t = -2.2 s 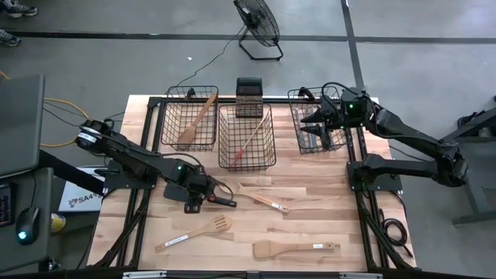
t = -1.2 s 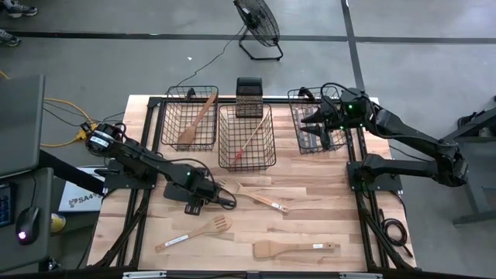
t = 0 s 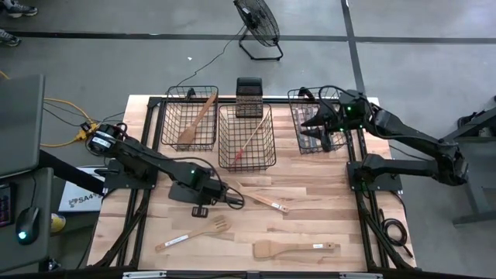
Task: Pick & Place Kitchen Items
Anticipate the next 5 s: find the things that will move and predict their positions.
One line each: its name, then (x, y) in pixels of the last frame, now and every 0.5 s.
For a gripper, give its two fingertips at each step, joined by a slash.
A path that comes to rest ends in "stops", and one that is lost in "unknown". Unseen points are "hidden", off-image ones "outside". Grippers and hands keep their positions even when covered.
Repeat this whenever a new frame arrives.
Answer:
black spatula: (205, 197) (219, 199) (231, 197) (243, 174) (246, 147) (252, 135) (254, 129) stops
robot's left gripper: (210, 196)/(209, 199) (224, 200)/(224, 203) (235, 196)/(235, 200) (248, 170)/(248, 174) (247, 139)/(249, 142) (250, 128)/(252, 131) (248, 121)/(251, 124) stops
robot's right gripper: (301, 132)/(301, 126) (300, 134)/(300, 128) (300, 137)/(300, 131) (297, 140)/(297, 134) (291, 140)/(289, 134) (288, 142)/(286, 135) (284, 128)/(284, 121) (281, 126)/(281, 119) (279, 123)/(278, 112) (278, 116)/(278, 112) (276, 117)/(276, 115)

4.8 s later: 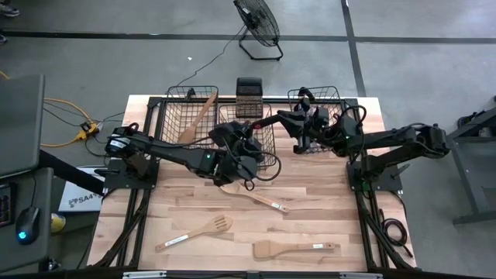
black spatula: (252, 127) (253, 128) (254, 130) (254, 134) (254, 138) (254, 140) (250, 138) (249, 135) stops
robot's left gripper: (248, 121)/(251, 124) (244, 118)/(253, 128) (229, 121)/(238, 130) (219, 127)/(227, 134) (220, 128)/(228, 135) (220, 128)/(228, 135) (220, 128)/(229, 136) (220, 128)/(229, 136) (220, 128)/(229, 136) (221, 128)/(230, 136) (216, 128)/(224, 136)
robot's right gripper: (278, 115)/(278, 113) (274, 115)/(274, 114) (268, 113)/(268, 112) (275, 121)/(274, 120) (268, 123)/(268, 121) (270, 129)/(269, 128) (258, 119)/(257, 118) (257, 117)/(256, 113) (259, 104)/(260, 101) (261, 93)/(263, 90) (268, 102)/(267, 98)

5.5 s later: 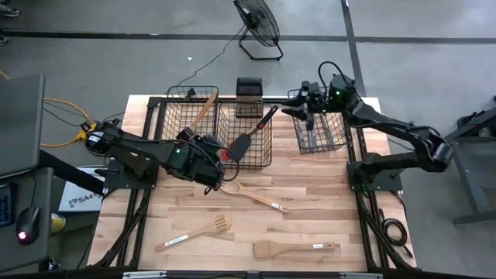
robot's left gripper: (208, 139)/(215, 147) (205, 150)/(210, 159) (205, 151)/(211, 160) (206, 151)/(212, 160) (207, 152)/(212, 161) (215, 155)/(221, 164) (219, 158)/(225, 166) stops
robot's right gripper: (282, 109)/(281, 104) (299, 120)/(299, 114) (313, 155)/(311, 150) (322, 183)/(320, 178) (321, 199)/(319, 193) (328, 220)/(326, 213) (334, 249)/(330, 237) (331, 252)/(328, 241) (327, 252)/(324, 240) (326, 247)/(325, 239) (327, 245)/(326, 241)

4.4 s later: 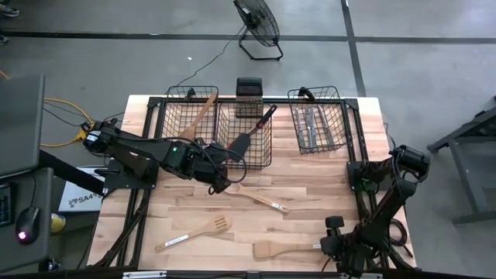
light wooden spatula with label: (293, 248) (293, 248) (294, 246) (296, 238) (299, 224) (300, 201) (304, 165) (308, 140) (303, 141) (280, 152) (251, 150)
robot's left gripper: (220, 157)/(225, 166) (220, 157)/(225, 166) (220, 158)/(225, 167) (220, 158)/(225, 167) (220, 158)/(226, 167) (216, 151)/(222, 160) (210, 143)/(216, 152) (227, 153)/(231, 162) (246, 147)/(247, 157) stops
robot's right gripper: (326, 249)/(325, 239) (327, 245)/(326, 241) (328, 244)/(327, 240) (329, 241)/(328, 236) (332, 230)/(332, 225) (333, 211)/(333, 207) (331, 180)/(333, 176) (328, 160)/(330, 156) (321, 160)/(324, 156) (303, 179)/(304, 174) (273, 170)/(274, 165)

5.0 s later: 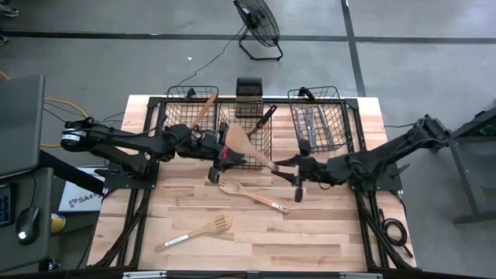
light wooden spatula with label: (251, 150) (237, 146) (232, 143) (234, 142) (231, 131) (214, 110) (200, 94) (192, 96) (193, 103) (195, 111) (195, 112)
robot's left gripper: (249, 149)/(247, 160) (248, 146)/(246, 158) (248, 146)/(247, 155) (248, 148)/(247, 154) (243, 131)/(244, 137) (216, 104)/(220, 108) (199, 98)/(203, 100) (190, 103)/(194, 105) (189, 114)/(193, 116) (189, 121)/(192, 122) (188, 122)/(192, 124)
robot's right gripper: (273, 170)/(274, 165) (258, 165)/(258, 160) (254, 165)/(254, 161) (254, 167)/(254, 161) (268, 163)/(272, 147) (279, 155)/(285, 141) (282, 153)/(289, 139) stops

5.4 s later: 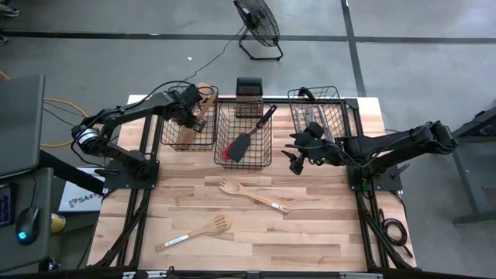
robot's left gripper: (187, 121)/(190, 123) (187, 125)/(191, 127) (187, 125)/(193, 128) (183, 118)/(189, 122) (177, 111)/(184, 115) (181, 115)/(187, 120) (194, 127)/(199, 134) (196, 133)/(201, 140) stops
robot's right gripper: (282, 150)/(290, 137) (282, 150)/(290, 137) (284, 151)/(291, 137) (283, 158)/(289, 144) (286, 166)/(290, 151) (289, 184)/(290, 169) (278, 203)/(280, 189) (270, 208)/(272, 194) (273, 204)/(277, 192) (278, 210)/(282, 199) (280, 208)/(283, 200)

